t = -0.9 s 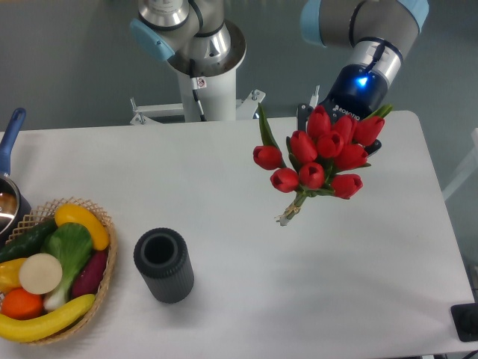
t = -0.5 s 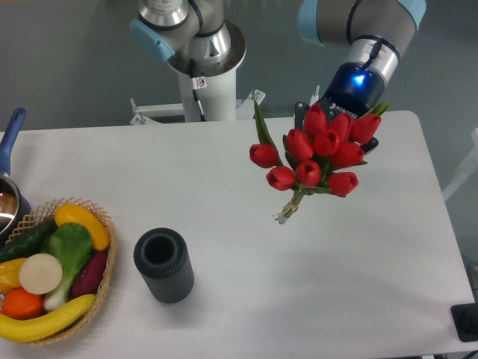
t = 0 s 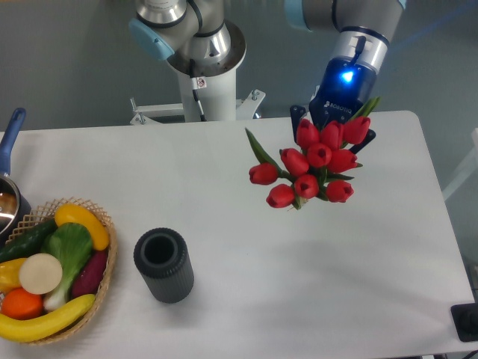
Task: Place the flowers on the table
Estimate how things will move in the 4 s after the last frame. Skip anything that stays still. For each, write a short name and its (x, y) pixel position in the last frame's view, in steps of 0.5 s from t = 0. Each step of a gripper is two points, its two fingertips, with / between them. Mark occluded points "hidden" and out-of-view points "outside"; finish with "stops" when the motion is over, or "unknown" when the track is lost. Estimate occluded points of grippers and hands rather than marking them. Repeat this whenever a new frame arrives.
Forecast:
red tulip bouquet: (311, 164) (289, 197) (283, 212) (285, 220) (284, 229) (293, 242) (296, 246) stops
gripper: (322, 181)/(304, 174) (306, 195)/(290, 191) (304, 200)/(292, 196) (306, 209)/(294, 204) (303, 219)/(291, 213) (307, 225)/(289, 215) (323, 226)/(288, 208) (377, 190)/(335, 171) (408, 135)/(371, 110)

